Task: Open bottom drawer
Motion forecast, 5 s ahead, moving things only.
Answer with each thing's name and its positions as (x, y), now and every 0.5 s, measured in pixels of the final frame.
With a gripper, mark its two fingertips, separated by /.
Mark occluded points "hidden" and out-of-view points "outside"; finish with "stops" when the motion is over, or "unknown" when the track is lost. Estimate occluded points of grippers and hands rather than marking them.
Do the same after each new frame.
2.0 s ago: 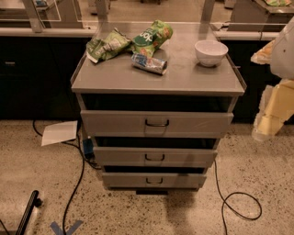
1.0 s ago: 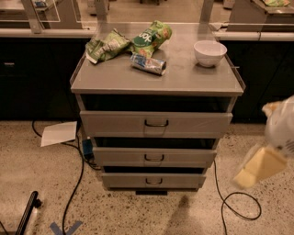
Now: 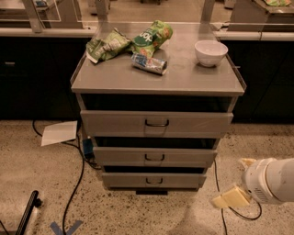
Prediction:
robot gripper with yellow fingers: (214, 202)/(240, 161) (219, 190)/(229, 172) (220, 184)/(223, 178) (219, 184)/(220, 181) (216, 179)/(217, 176) (209, 173)/(211, 171) (205, 179)/(207, 177) (206, 186)/(207, 184) (202, 196)/(204, 194) (196, 198)/(197, 196) (194, 198)/(196, 196)

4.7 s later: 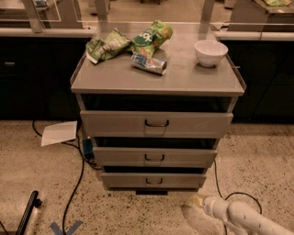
robot gripper with yellow fingers: (193, 199)/(195, 197) (194, 196)/(195, 194) (191, 192)/(192, 190) (184, 178)/(185, 176) (182, 174)/(184, 172) (183, 174)/(185, 171) (184, 174)/(186, 171) (185, 172)/(186, 170) (185, 172)/(186, 170) (185, 173)/(186, 171) (186, 175)/(187, 173)

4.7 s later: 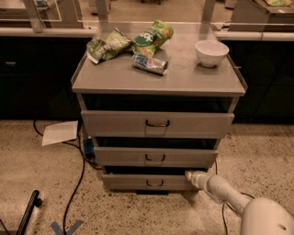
gray drawer with black handle: (154, 179) (154, 181) (154, 183) (154, 186) (154, 189) (155, 191) (155, 194) (154, 197) (155, 199) stops
robot gripper with yellow fingers: (185, 174)/(187, 172) (186, 175)/(187, 173) (186, 180)/(187, 177) (187, 186)/(188, 183) (187, 192)/(188, 189) (188, 194)/(189, 191) (189, 196)/(190, 193) (190, 199)/(191, 197) (192, 203)/(193, 200) (194, 206)/(195, 203) (195, 206)/(197, 202)

